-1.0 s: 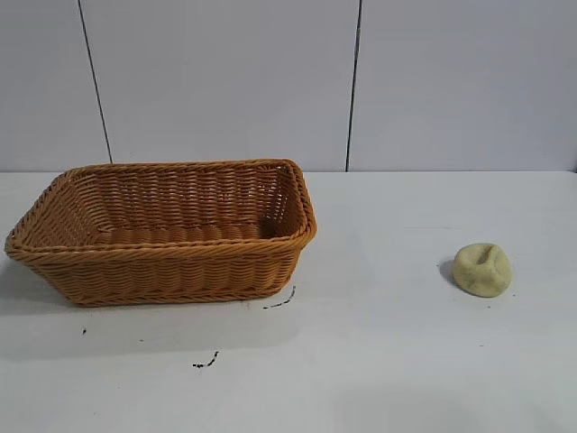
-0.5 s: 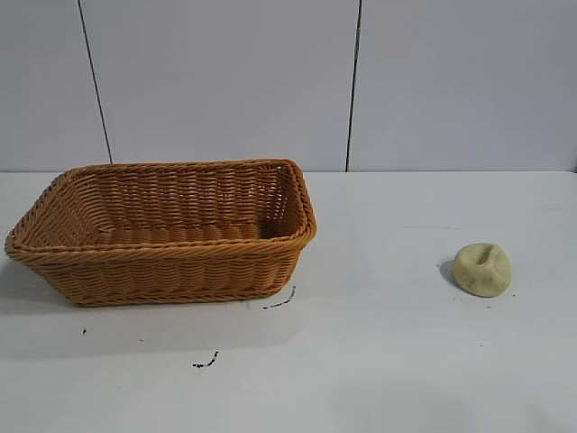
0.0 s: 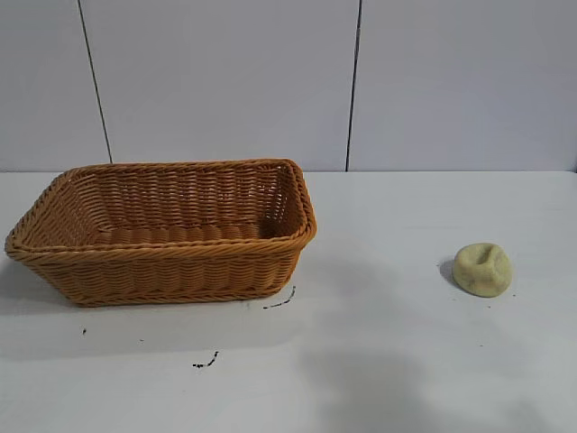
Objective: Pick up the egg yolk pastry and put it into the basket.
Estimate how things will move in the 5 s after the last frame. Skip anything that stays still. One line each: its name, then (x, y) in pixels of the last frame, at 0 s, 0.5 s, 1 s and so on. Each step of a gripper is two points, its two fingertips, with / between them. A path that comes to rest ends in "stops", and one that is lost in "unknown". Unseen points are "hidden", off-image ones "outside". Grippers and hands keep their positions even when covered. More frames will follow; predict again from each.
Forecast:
pale yellow egg yolk pastry: (482, 270) (482, 270) (482, 270) (482, 270) (483, 270) (486, 264) (495, 217) (481, 124) (345, 88) (195, 147) (180, 237)
robot's right gripper: outside (557, 169)/outside (476, 201)/(532, 202) (466, 220)/(519, 216) (456, 269)/(507, 266) (470, 266)/(486, 265) (479, 211)/(494, 211) (484, 108)/(500, 107) (315, 70)/(330, 69) (161, 166)/(176, 163) (156, 220)/(186, 211)

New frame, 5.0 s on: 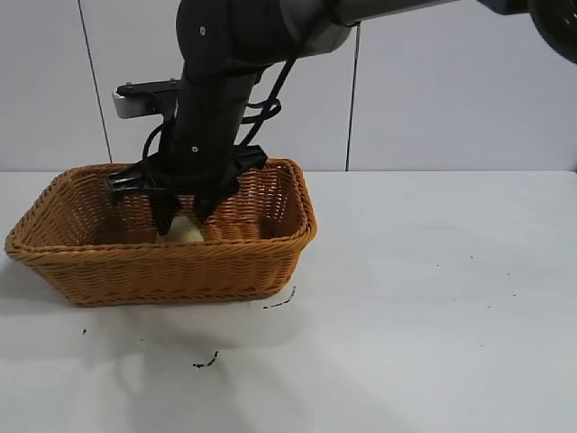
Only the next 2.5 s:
robot's right gripper: (156, 220)/(186, 211) (191, 132)/(240, 126) (364, 114)/(408, 112) (462, 118)/(510, 116) (531, 61)/outside outside

